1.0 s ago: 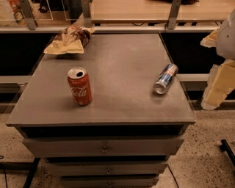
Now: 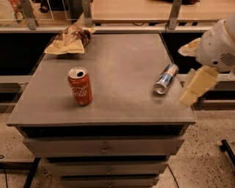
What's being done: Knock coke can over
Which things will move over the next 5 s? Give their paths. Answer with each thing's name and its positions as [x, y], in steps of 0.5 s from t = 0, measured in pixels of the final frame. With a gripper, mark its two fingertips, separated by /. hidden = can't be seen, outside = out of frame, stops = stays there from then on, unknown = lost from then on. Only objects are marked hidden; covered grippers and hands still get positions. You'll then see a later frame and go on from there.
robot gripper: [183, 103]/[179, 51] [152, 107]/[153, 52] [145, 107]/[143, 50] [137, 107]/[136, 50] [117, 105]/[120, 51] [97, 103]/[104, 52] [88, 104]/[98, 55] [85, 105]/[97, 59] [81, 107]/[96, 62] [78, 109]/[93, 65] [75, 110]/[91, 68]

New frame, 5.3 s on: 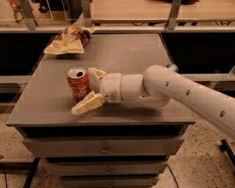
red Coca-Cola can: [80, 87] [80, 86] [82, 82] [84, 77] [81, 66] [81, 52] [98, 51] [95, 56] [95, 65] [97, 71] [100, 73]
robot gripper: [73, 111]/[89, 70] [72, 100]/[83, 73] [76, 92]/[83, 72] [79, 89]/[85, 66] [77, 80]/[82, 53] [78, 68]/[81, 39] [95, 64]/[96, 43] [94, 69]/[95, 48] [94, 77]/[95, 56] [98, 82]/[98, 63] [101, 84]/[100, 66]

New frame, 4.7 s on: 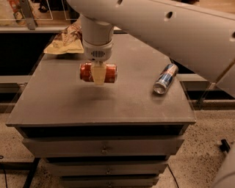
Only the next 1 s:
red Coca-Cola can: [98, 73] [101, 74] [102, 76]
robot gripper: [99, 84]/[99, 65] [101, 85]/[101, 67] [103, 88]/[102, 70]

